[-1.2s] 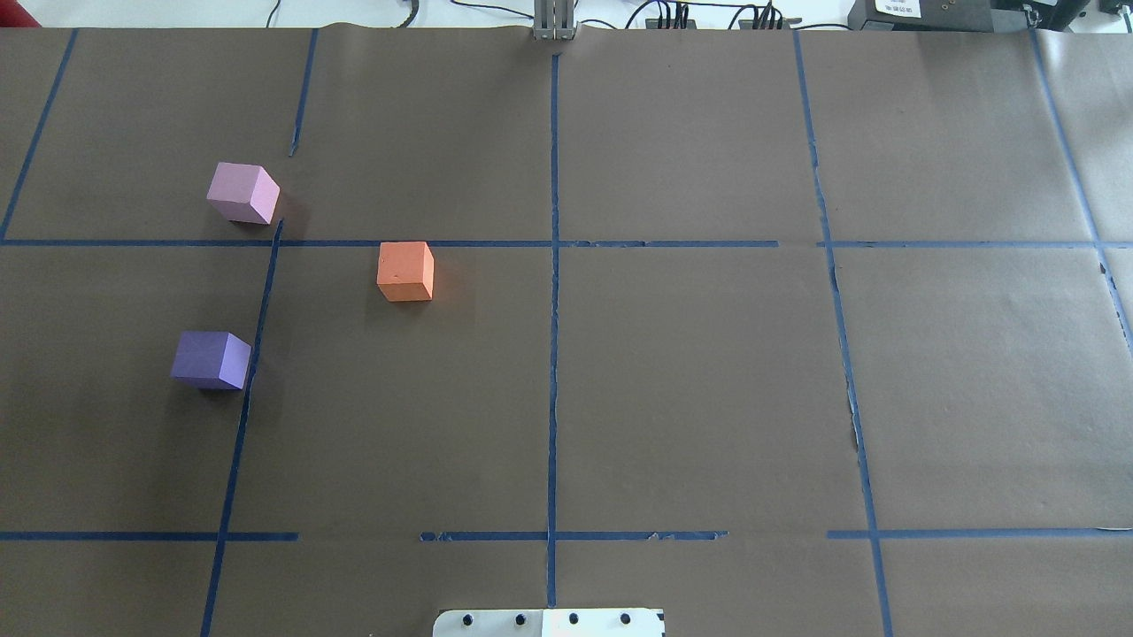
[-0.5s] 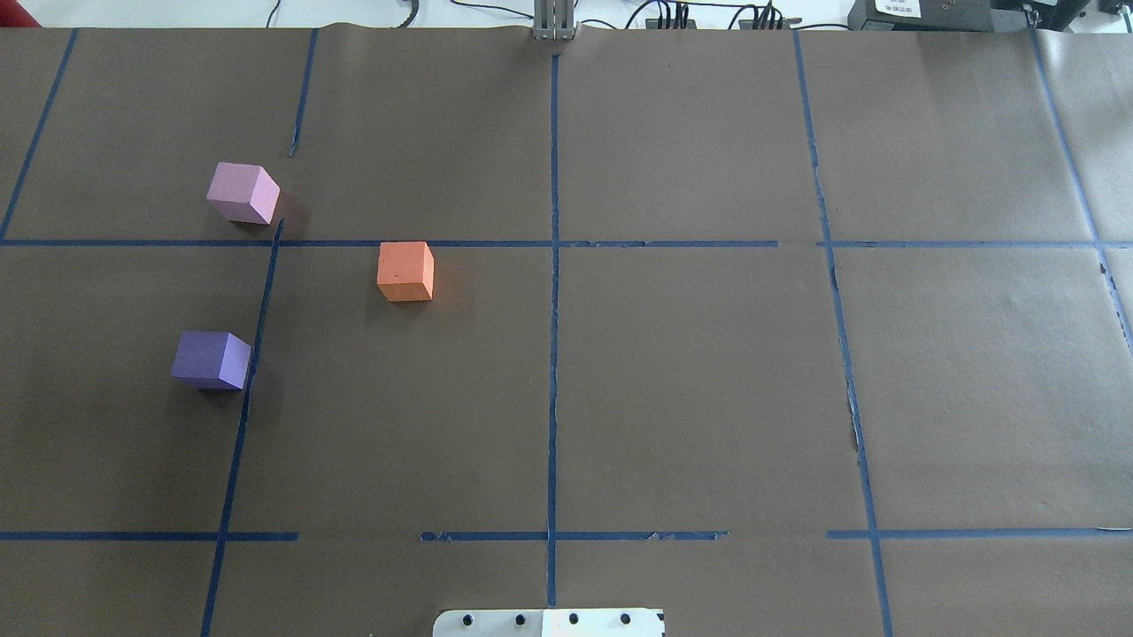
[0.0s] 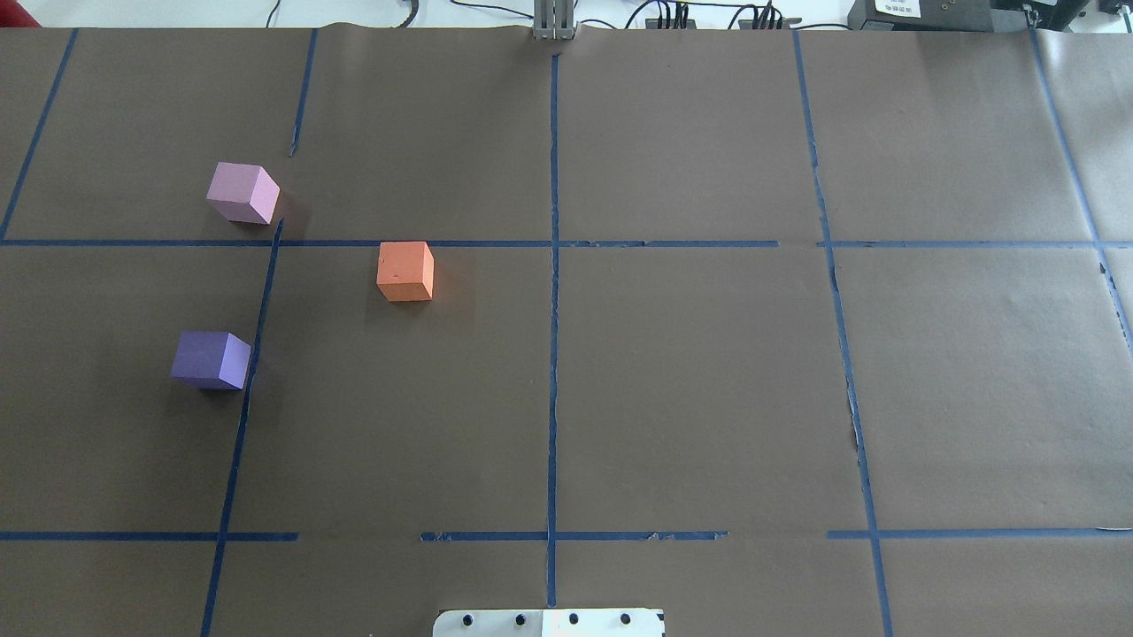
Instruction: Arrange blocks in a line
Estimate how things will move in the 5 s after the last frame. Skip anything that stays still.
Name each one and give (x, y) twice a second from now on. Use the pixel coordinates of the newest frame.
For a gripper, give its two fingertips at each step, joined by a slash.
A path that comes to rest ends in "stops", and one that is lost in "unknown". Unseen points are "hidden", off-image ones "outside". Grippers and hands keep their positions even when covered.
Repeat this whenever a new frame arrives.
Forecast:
orange block: (405, 271) (405, 271) (405, 271) (405, 271) (405, 271) (405, 269) (329, 252) (240, 266) (223, 280) stops
robot's left gripper: outside (54, 161)/(109, 180) (283, 201)/(347, 206) (367, 247)/(431, 244) (378, 275)/(440, 272) (386, 287)/(436, 284) (317, 261)/(357, 262) (216, 285)/(256, 290) (204, 298)/(254, 302) (151, 238)/(218, 239) outside/(61, 197)

